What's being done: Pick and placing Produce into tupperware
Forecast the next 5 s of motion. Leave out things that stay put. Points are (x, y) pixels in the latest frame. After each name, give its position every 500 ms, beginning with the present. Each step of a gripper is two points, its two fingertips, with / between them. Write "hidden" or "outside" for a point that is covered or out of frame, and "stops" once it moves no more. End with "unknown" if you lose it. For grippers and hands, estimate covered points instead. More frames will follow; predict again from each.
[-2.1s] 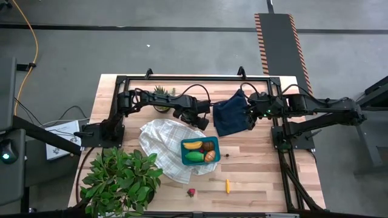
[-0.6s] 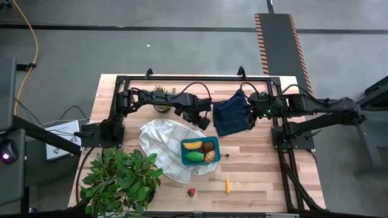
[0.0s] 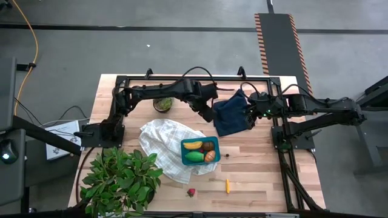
robot's left gripper: (202, 111)/(204, 113) (200, 108)/(202, 110) (198, 108)/(200, 110) (191, 114)/(192, 117) (188, 123)/(189, 126) (190, 134)/(190, 138) (191, 143)/(191, 146) (190, 147)/(190, 150) (190, 147)/(190, 151) (190, 146)/(191, 152) (195, 134)/(195, 138)
robot's right gripper: (239, 112)/(242, 108) (239, 110)/(242, 106) (240, 106)/(243, 103) (239, 102)/(242, 99) (237, 101)/(241, 98) (237, 101)/(241, 99) (237, 102)/(240, 99) (237, 102)/(240, 100) (237, 102)/(240, 100) (237, 102)/(241, 100) (236, 105)/(239, 102)

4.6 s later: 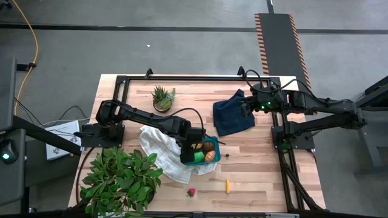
robot's left gripper: (190, 146)/(190, 152) (194, 127)/(195, 130) (179, 100)/(180, 102) (157, 93)/(157, 94) (153, 112)/(152, 113) (153, 119)/(152, 121) (151, 119)/(150, 120) (151, 118)/(151, 119) (151, 118)/(151, 119) (150, 121)/(150, 123) (149, 122)/(149, 124)
robot's right gripper: (237, 102)/(241, 100) (236, 106)/(239, 103) (252, 101)/(254, 98) (250, 106)/(251, 104) (247, 110)/(246, 108) (231, 141)/(232, 139) (231, 146)/(234, 143) (235, 151)/(238, 147) (239, 162)/(242, 158) (236, 163)/(240, 159) (233, 160)/(237, 156)

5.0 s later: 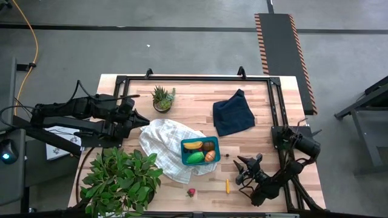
small dark berry: (227, 156) (227, 156) (227, 156) (227, 156) (227, 156) (227, 156) (227, 155) (227, 155) (228, 154) (232, 149) (234, 144)
robot's right gripper: (233, 160)/(237, 156) (228, 158)/(232, 155) (227, 160)/(231, 156) (226, 157)/(230, 154) (225, 158)/(229, 154) (224, 156)/(228, 153) (224, 155)/(228, 152) (225, 154)/(227, 153) (227, 154)/(228, 153) (231, 149)/(232, 148) (234, 143)/(236, 142)

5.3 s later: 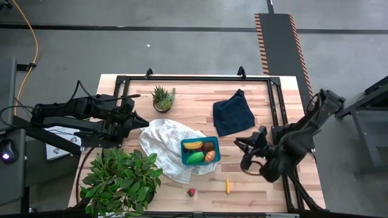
small dark berry: (235, 140) (225, 137) hidden hidden hidden hidden hidden hidden hidden (193, 151) (193, 151)
robot's left gripper: (149, 124)/(149, 125) (149, 124)/(149, 125) (149, 123)/(149, 125) (149, 124)/(149, 125) (149, 124)/(149, 125) (149, 124)/(149, 125) (147, 125)/(147, 126) (147, 125)/(147, 127) (146, 126)/(147, 127) (145, 127)/(145, 128) (142, 128)/(142, 129)
robot's right gripper: (234, 141)/(235, 139) (225, 139)/(226, 137) (211, 139)/(211, 137) (206, 135)/(206, 132) (206, 136)/(207, 133) (202, 138)/(202, 136) (195, 146)/(196, 144) (195, 149)/(195, 147) (193, 150)/(194, 145) (187, 128)/(188, 123) (214, 114)/(218, 110)

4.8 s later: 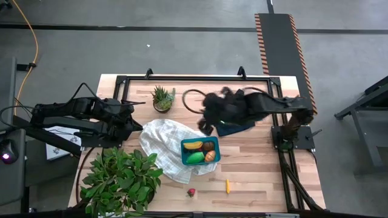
robot's right gripper: (200, 111)/(203, 106) (220, 130)/(224, 126) (219, 153)/(224, 151) (228, 171)/(233, 170) (225, 179)/(231, 179) (226, 184)/(231, 184) (229, 182)/(234, 181) (227, 185)/(232, 185) (226, 188)/(231, 187) (226, 185)/(231, 185) (225, 184)/(230, 184)

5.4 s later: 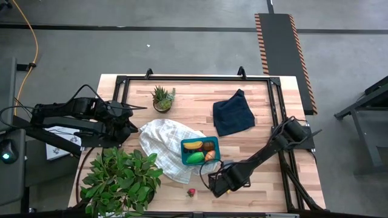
robot's right gripper: (224, 185)/(229, 185) (226, 185)/(231, 185) (224, 187)/(229, 187) (226, 189)/(230, 188) (227, 190)/(231, 189) (227, 191)/(230, 189) (227, 189)/(230, 187) (229, 186)/(232, 185) (229, 187)/(232, 186) (230, 186)/(230, 186) (220, 185)/(220, 184)

